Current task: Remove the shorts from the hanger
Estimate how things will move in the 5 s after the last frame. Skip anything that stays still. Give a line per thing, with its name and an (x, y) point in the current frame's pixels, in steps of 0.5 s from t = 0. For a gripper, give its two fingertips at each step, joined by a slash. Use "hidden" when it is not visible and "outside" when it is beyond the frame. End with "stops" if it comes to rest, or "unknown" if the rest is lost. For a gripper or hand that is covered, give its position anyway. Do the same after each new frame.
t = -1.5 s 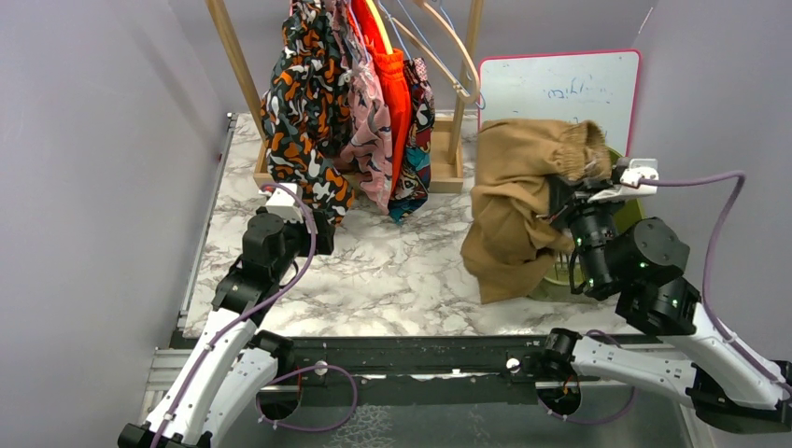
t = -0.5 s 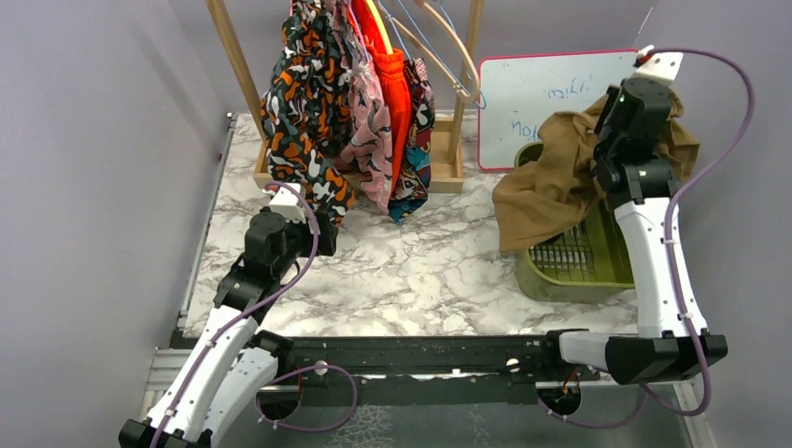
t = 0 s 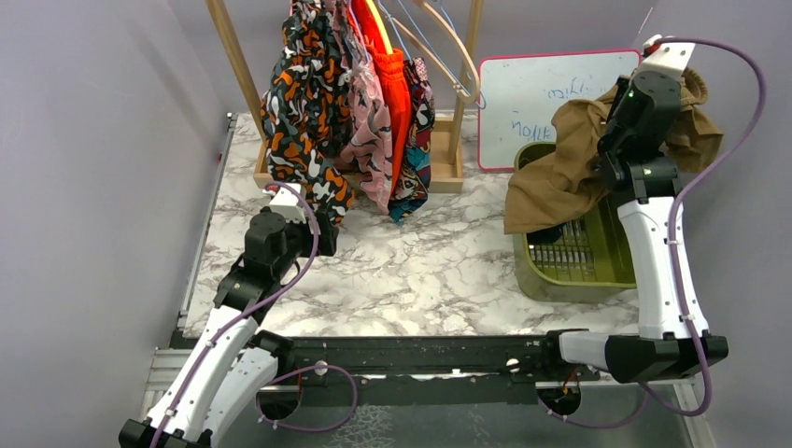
tan shorts: (600, 158) (587, 178) (573, 198) (572, 205) stops
robot's left gripper: (302, 224)/(337, 227) (302, 224)/(338, 227) (303, 224)/(338, 227) (303, 224)/(338, 227) (290, 223)/(326, 222) (284, 221)/(322, 218) stops
robot's right gripper: (643, 98)/(646, 99) (586, 159)/(588, 160) (577, 200)/(578, 200) (602, 192)/(604, 193) (589, 162)/(618, 174) (546, 167)/(555, 170) (538, 181)/(552, 185) (517, 161)/(537, 164) (441, 242)/(453, 236) (426, 211)/(442, 198) (419, 146)/(439, 137)

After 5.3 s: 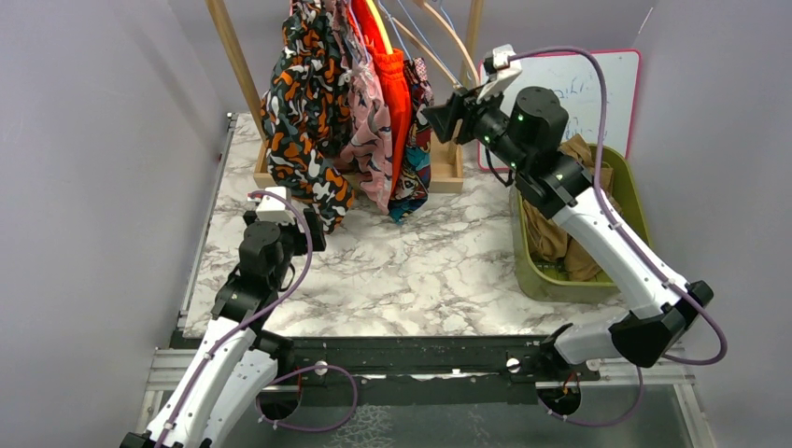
multicoloured comic-print shorts: (410, 140) (410, 140) (410, 140) (410, 140) (410, 140) (410, 139) (411, 136) (412, 134) (413, 132) (417, 130) (429, 132)
light blue wire hanger: (395, 41) (395, 41) (395, 41) (395, 40) (395, 38) (397, 35) (400, 31) (402, 27) (405, 25) (412, 24) (429, 39)
robot's right gripper: (424, 109)/(444, 102) (408, 81)/(425, 76) (405, 75)/(416, 71) (409, 74)/(412, 74) (407, 75)/(409, 75) (408, 69)/(410, 69) (411, 69)/(414, 68) (415, 65)/(417, 65) (416, 62)/(418, 62) (421, 57)/(424, 57) (438, 63)/(441, 63)

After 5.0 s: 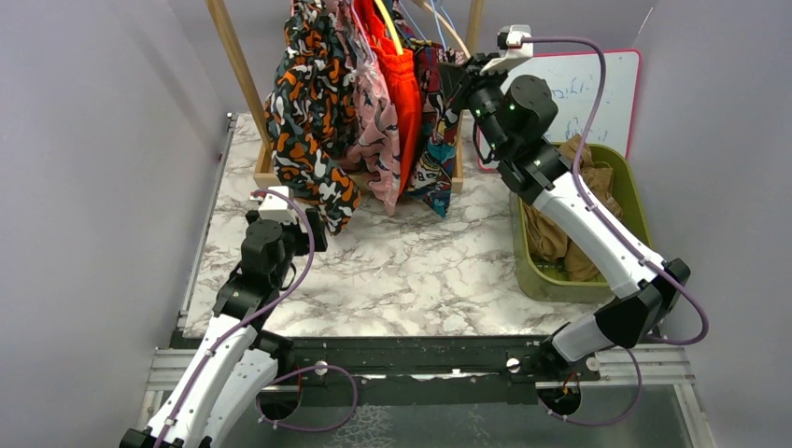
multicoloured comic-print shorts: (429, 132) (438, 155) (457, 193) (492, 218) (452, 251) (426, 262) (415, 266) (409, 269) (406, 270) (403, 271) (399, 274)
light blue wire hanger: (429, 40) (445, 97) (474, 159) (506, 171) (426, 220) (385, 238) (370, 244) (363, 248) stops
robot's left gripper: (284, 221)/(322, 221) (284, 221)/(322, 221) (282, 220)/(321, 220) (280, 219)/(319, 219) (271, 218)/(311, 216) (281, 211)/(319, 215) (330, 216)/(358, 228) (331, 215)/(346, 220) (331, 215)/(346, 220) (332, 216)/(344, 220) (339, 218)/(339, 218)
robot's right gripper: (439, 64)/(441, 64) (466, 124)/(468, 124) (508, 206)/(510, 205) (558, 228)/(560, 227) (489, 261)/(490, 259) (433, 255)/(434, 254) (417, 261)/(417, 260) (413, 268)/(414, 267) stops

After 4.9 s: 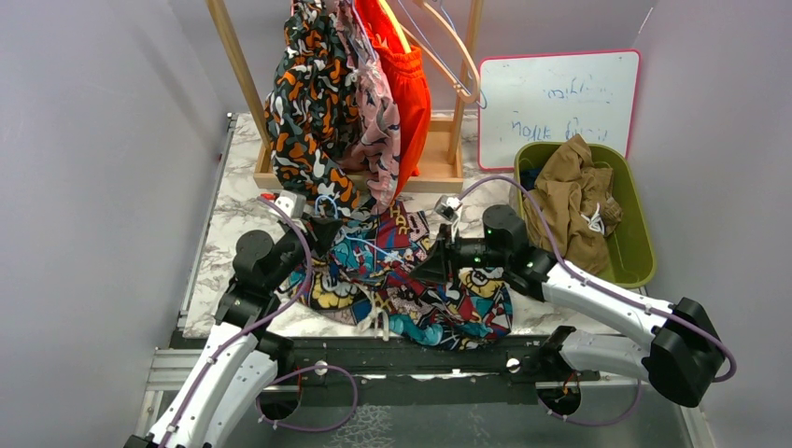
light blue wire hanger: (359, 250) (355, 252) (351, 255) (350, 255) (346, 252) (341, 249) (336, 248) (344, 253) (357, 261) stops
robot's left gripper: (340, 218)/(340, 218) (338, 219)/(338, 220) (334, 220)/(334, 220) (334, 219)/(334, 220) (332, 219)/(332, 220) (305, 217)/(306, 217) (298, 219)/(298, 219) (309, 216)/(309, 216) (336, 219)/(337, 219) stops
robot's right gripper: (409, 273)/(411, 269) (408, 273)/(412, 263) (399, 274)/(407, 262) (395, 273)/(401, 265) (400, 265)/(400, 265) (422, 255)/(423, 255) (418, 261)/(418, 261) (406, 228)/(407, 228) (432, 256)/(442, 250) (417, 285)/(426, 268) (395, 297)/(402, 288)

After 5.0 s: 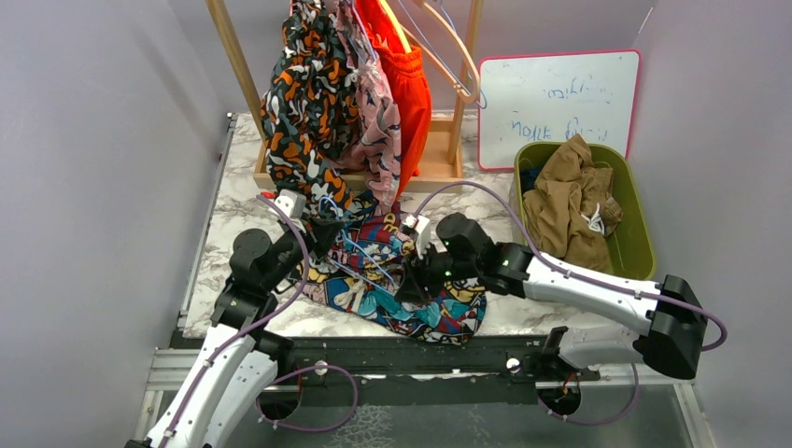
light blue wire hanger: (363, 262) (376, 252) (403, 241) (444, 228) (472, 209) (465, 173) (454, 134) (438, 91) (429, 63) (424, 45) (418, 29)
robot's left gripper: (341, 220)/(341, 220) (334, 221)/(349, 229) (331, 225)/(357, 241) (324, 223)/(352, 237) (316, 221)/(349, 234) stops
robot's right gripper: (396, 297)/(402, 288) (414, 280)/(414, 279) (454, 286)/(454, 285) (498, 289)/(498, 289) (516, 256)/(516, 256) (493, 224)/(493, 223) (484, 196)/(484, 196) (468, 151)/(468, 151) (448, 131)/(448, 131) (437, 109)/(437, 109) (435, 79)/(435, 79)

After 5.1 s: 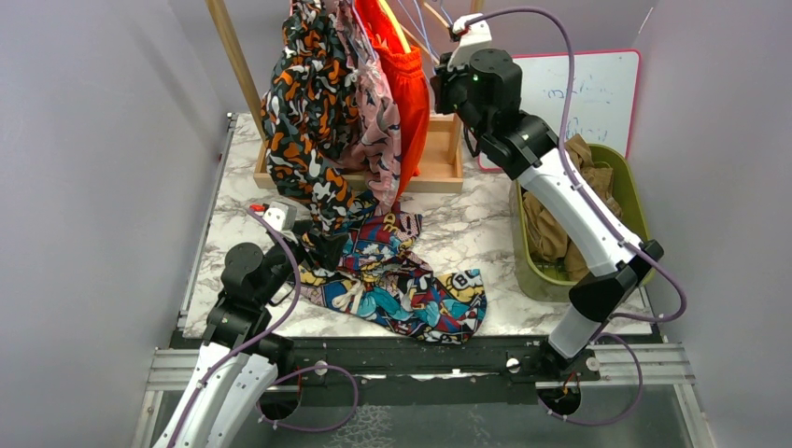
light blue wire hanger: (416, 27) (417, 24) (417, 34) (414, 126) (420, 150) (424, 150) (424, 150) (424, 150) (426, 149) (433, 153) (444, 155)
robot's right gripper: (433, 79)/(433, 79) (435, 82)/(435, 82) (430, 77)/(430, 77) (429, 82)/(429, 82) (441, 159)/(445, 158) (441, 197)/(467, 190) (436, 183)/(456, 171) (440, 176)/(446, 171) (443, 174)/(443, 174) (447, 176)/(448, 176) (464, 198)/(464, 198)

